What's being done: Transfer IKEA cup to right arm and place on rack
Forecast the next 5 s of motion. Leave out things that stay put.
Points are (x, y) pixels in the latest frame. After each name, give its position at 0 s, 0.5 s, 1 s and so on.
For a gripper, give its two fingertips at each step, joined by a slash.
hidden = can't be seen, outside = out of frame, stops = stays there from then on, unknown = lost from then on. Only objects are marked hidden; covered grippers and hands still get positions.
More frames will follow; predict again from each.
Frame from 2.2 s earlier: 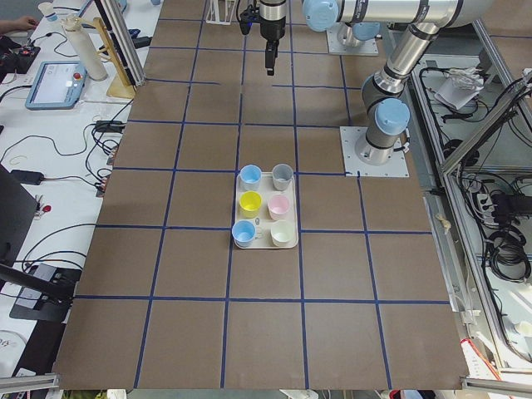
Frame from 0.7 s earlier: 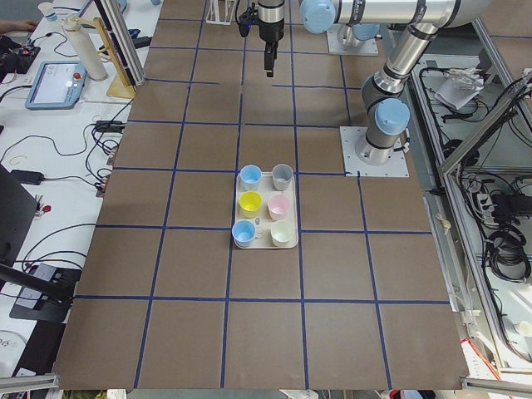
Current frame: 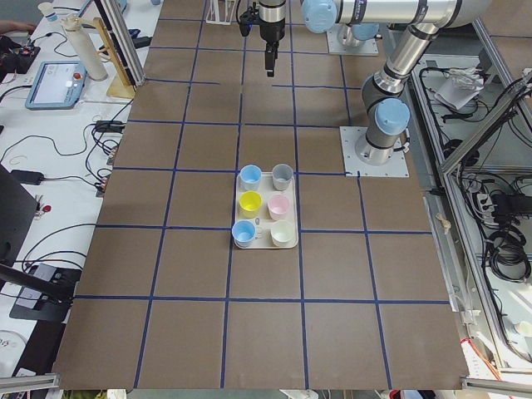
light blue cup: (251, 178) (251, 178) (251, 178) (251, 178) (251, 178) (251, 178) (251, 178) (251, 178) (251, 178) (251, 175) (248, 157)
robot's left gripper: (271, 77)/(274, 60) (267, 81)/(271, 64) (257, 108)/(265, 90) (250, 145)/(262, 126) (243, 170)/(257, 152) (245, 180)/(257, 164) (247, 187)/(258, 172) (246, 189)/(257, 175) (245, 190)/(255, 176) (247, 189)/(253, 180) (246, 181)/(246, 180)

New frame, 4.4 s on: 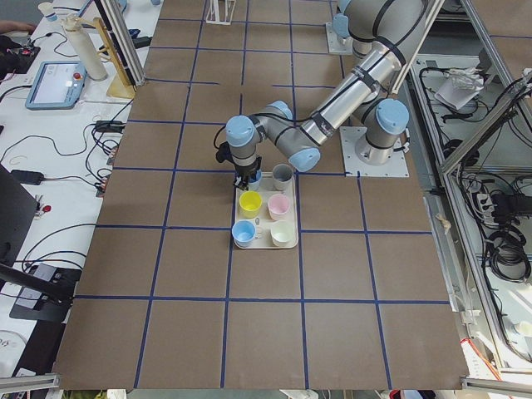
light blue cup: (251, 178) (248, 160) (245, 142) (244, 109) hidden hidden hidden hidden hidden hidden hidden
robot's left gripper: (246, 190)/(254, 179) (247, 183)/(247, 183) (241, 158)/(241, 157) (246, 105)/(246, 104) (256, 53)/(255, 52) (260, 19)/(259, 18) (260, 0)/outside outside outside stops

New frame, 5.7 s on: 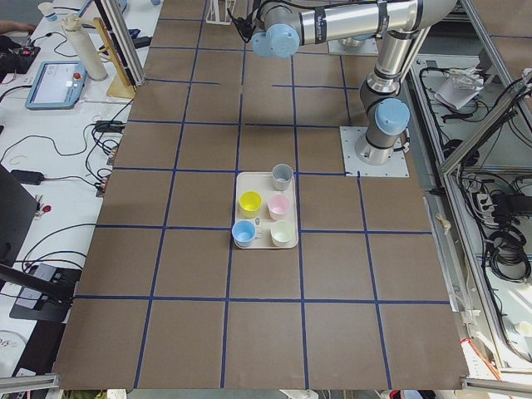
robot's left gripper: outside outside outside (267, 14)/outside (271, 51)/(261, 25) (260, 97)/(255, 75) (257, 90)/(255, 71) (266, 81)/(265, 63) (270, 82)/(269, 66) stops
robot's right gripper: outside outside outside outside outside outside/(267, 3) (260, 2)/(256, 4) outside outside stops

